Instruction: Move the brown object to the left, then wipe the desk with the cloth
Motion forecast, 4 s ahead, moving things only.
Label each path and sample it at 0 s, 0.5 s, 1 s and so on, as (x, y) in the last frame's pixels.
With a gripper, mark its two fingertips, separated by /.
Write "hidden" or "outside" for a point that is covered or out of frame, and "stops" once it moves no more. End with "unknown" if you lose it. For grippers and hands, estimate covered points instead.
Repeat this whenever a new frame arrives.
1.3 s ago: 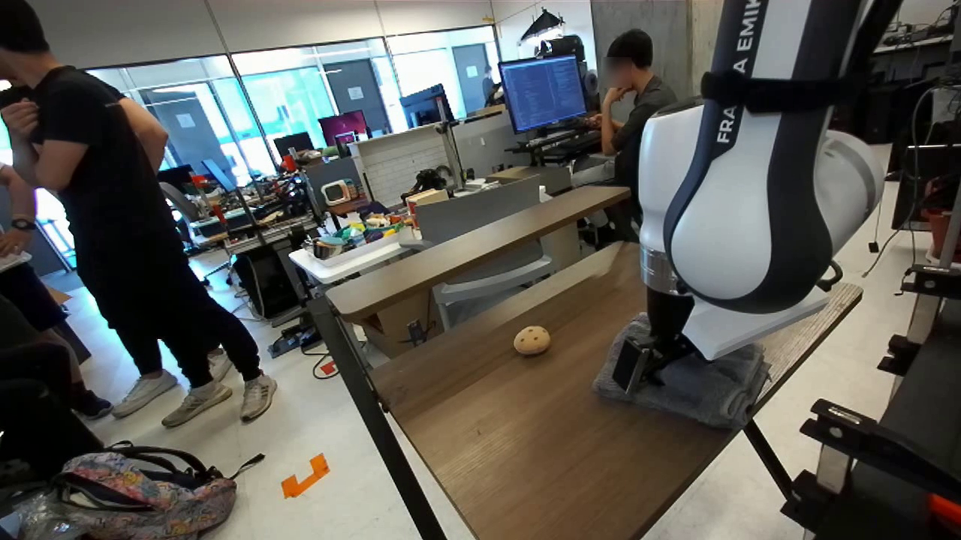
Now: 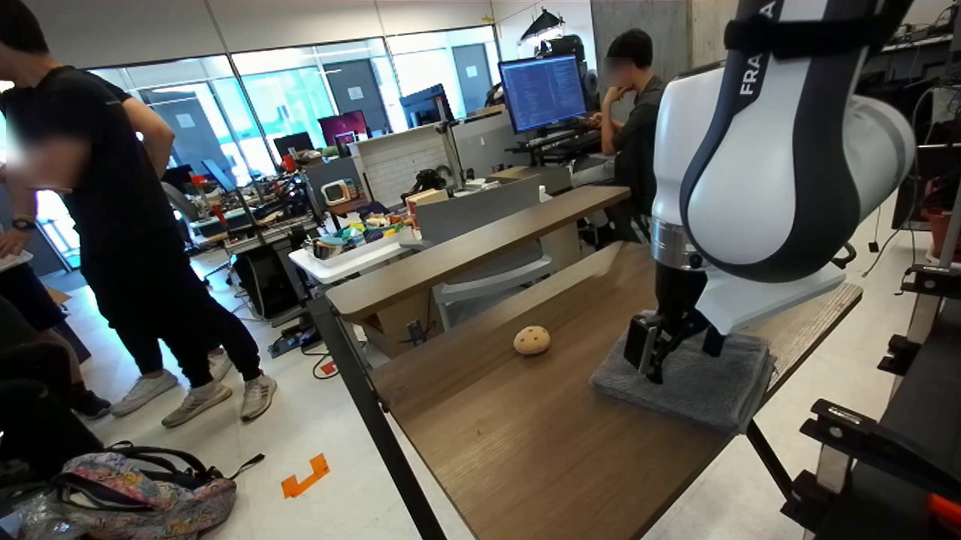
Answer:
gray folded cloth: (683, 374) (657, 392) (629, 414) (542, 430) (580, 391) (654, 340) (725, 298) (707, 300) (706, 310)
brown spotted plush toy: (532, 341) (532, 341) (532, 341) hidden hidden (544, 321) stops
gripper: (709, 357)/(656, 382) (699, 361)/(645, 386) (656, 411)/(599, 434) (564, 420)/(502, 429) (577, 398)/(519, 404) (684, 334)/(634, 349) (753, 287)/(702, 309) (725, 299)/(674, 316) (742, 286)/(689, 299)

